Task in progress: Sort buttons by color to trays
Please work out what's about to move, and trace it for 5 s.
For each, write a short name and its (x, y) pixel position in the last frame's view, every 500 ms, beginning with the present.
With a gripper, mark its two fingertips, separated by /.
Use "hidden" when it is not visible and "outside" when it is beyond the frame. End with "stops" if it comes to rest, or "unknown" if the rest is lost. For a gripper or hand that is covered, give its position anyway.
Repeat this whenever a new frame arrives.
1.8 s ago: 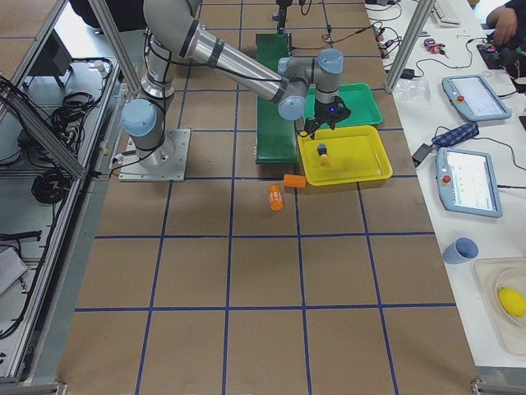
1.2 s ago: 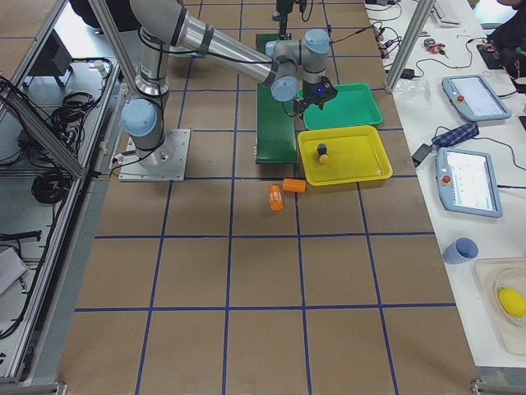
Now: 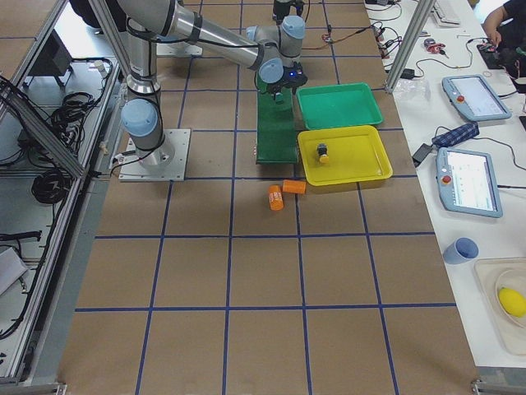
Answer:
green push button: (279, 96) (282, 97) (285, 98) (298, 99) (313, 107) (320, 119) (322, 117) stops
green push button: hidden hidden hidden hidden hidden (276, 46) hidden hidden hidden (279, 63) (279, 65)
robot's left gripper: (279, 35)/(279, 43) (277, 37)/(278, 45) (276, 34)/(278, 43) (282, 19)/(284, 29) (285, 9)/(287, 18) (284, 7)/(287, 16) (285, 1)/(288, 11) outside outside (288, 1)/(289, 9) (282, 9)/(282, 17)
robot's right gripper: (293, 95)/(274, 100) (290, 98)/(272, 102) (284, 103)/(277, 105) (301, 100)/(294, 102) (320, 107)/(314, 109) (329, 110)/(315, 116) (327, 101)/(308, 108) (307, 88)/(287, 92) (293, 81)/(272, 85) (295, 75)/(273, 81) (293, 73)/(271, 79)

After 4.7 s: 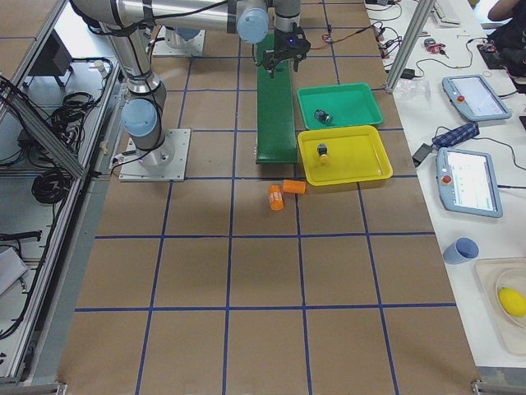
green push button: (279, 63) (279, 66) (279, 69) (279, 71) (279, 74) (279, 77) (279, 80) (279, 83) (279, 86) (279, 89) (279, 92)
robot's left gripper: (286, 4)/(287, 12) (280, 11)/(280, 19) (277, 15)/(277, 23) (277, 15)/(277, 23) (278, 17)/(278, 20) (278, 10)/(278, 14) (274, 18)/(274, 22) (269, 31)/(270, 35) (268, 35)/(269, 39) (272, 38)/(272, 42) (273, 37)/(274, 44)
robot's right gripper: (295, 72)/(272, 78) (292, 76)/(270, 81) (290, 78)/(269, 83) (290, 79)/(268, 84) (289, 79)/(267, 85) (289, 79)/(267, 85) (289, 81)/(268, 86) (290, 83)/(268, 88) (294, 84)/(273, 90) (292, 85)/(272, 91) (291, 87)/(270, 93)

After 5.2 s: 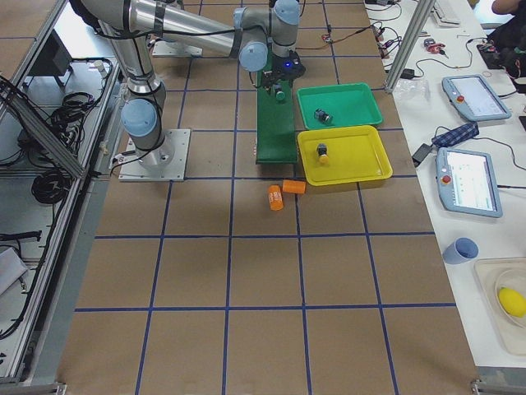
green push button: (279, 94) (280, 97) (280, 100) (282, 101) (283, 103) (286, 104) (301, 106) (316, 109) (331, 111) stops
robot's left gripper: (276, 28)/(277, 37) outside/(276, 6) outside outside outside outside outside outside stops
robot's right gripper: (290, 88)/(270, 94) (288, 93)/(269, 98) (287, 97)/(269, 102) (287, 99)/(270, 104) (285, 103)/(272, 107) (286, 102)/(280, 104) (316, 93)/(310, 96) (333, 99)/(325, 103) (331, 82)/(317, 95) (307, 61)/(304, 77) (294, 63)/(298, 78)

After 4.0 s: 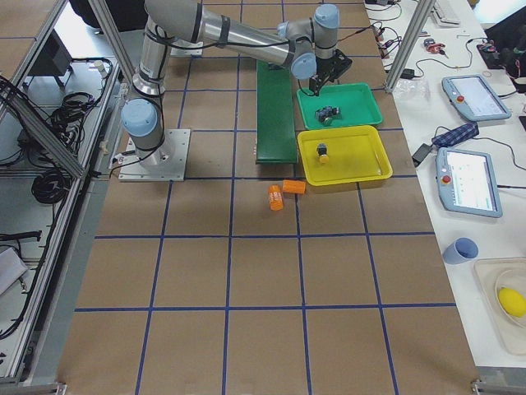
yellow push button: (276, 63) (277, 65) (277, 68) (277, 71) (277, 73) (277, 76) (278, 79) (278, 82) (278, 85) (278, 88) (283, 89)
robot's right gripper: (331, 83)/(317, 95) (307, 62)/(304, 77) (294, 63)/(298, 78) (296, 66)/(300, 82) (296, 69)/(301, 83) (294, 67)/(298, 83) (292, 70)/(296, 87) (285, 78)/(288, 93) (282, 79)/(284, 93) (279, 83)/(280, 98) (278, 89)/(279, 98)

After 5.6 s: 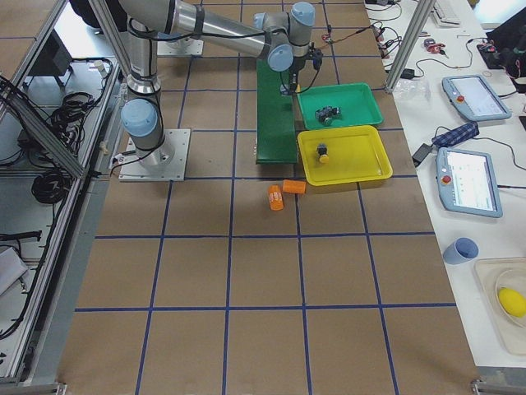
yellow push button: (290, 90) (304, 104) (319, 118) (329, 130) (328, 133) (327, 137) stops
robot's right gripper: (292, 89)/(292, 96) (325, 104)/(325, 111) (335, 120)/(336, 127) (331, 129)/(334, 135) (328, 132)/(332, 142) (324, 119)/(330, 135) (294, 87)/(298, 104) (274, 70)/(278, 87) (265, 65)/(268, 81) (265, 61)/(267, 78) (265, 61)/(267, 77)

